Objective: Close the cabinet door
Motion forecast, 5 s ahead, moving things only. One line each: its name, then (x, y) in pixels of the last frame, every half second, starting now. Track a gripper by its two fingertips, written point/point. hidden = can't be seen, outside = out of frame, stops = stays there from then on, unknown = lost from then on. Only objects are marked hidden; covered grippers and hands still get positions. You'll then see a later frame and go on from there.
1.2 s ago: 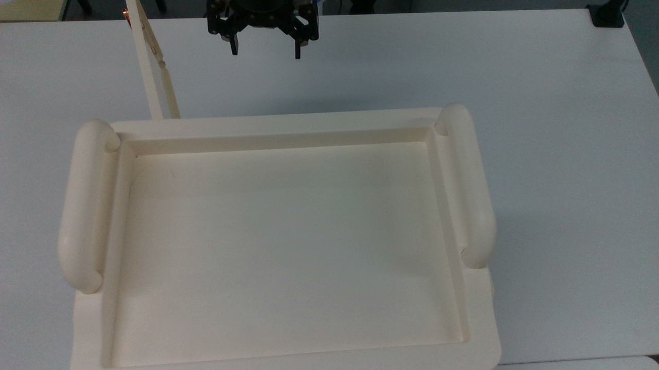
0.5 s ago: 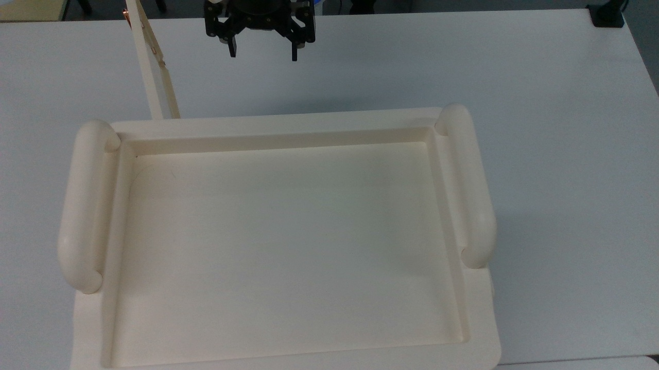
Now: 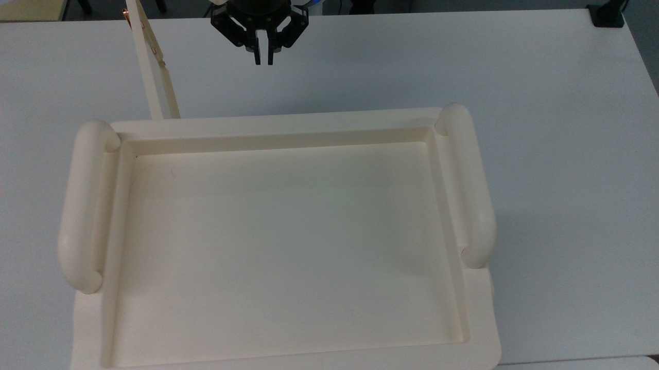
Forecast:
cream plastic cabinet door: (161, 74) (161, 74) (161, 74) (161, 74) (168, 73) (220, 89) (284, 114) hidden hidden hidden hidden
gripper: (260, 65)/(271, 65) (251, 52)/(252, 52) outside outside (97, 26)/(97, 26) (208, 45)/(208, 45) (213, 49)/(214, 49) (217, 56)/(218, 56) (248, 71)/(249, 71) (308, 128)/(309, 128) (319, 151)/(320, 151)

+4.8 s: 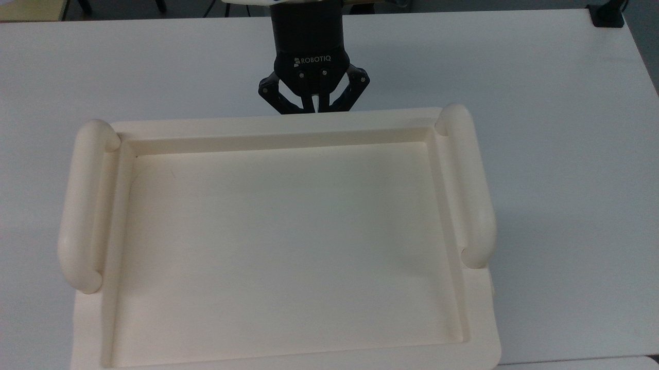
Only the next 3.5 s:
gripper: (320, 151)/(321, 151) (318, 152)/(319, 152) (318, 160)/(319, 160) (318, 161)/(319, 161) (287, 131)/(288, 131) (254, 80)/(255, 80) (235, 59)/(254, 59) (209, 52)/(267, 54)

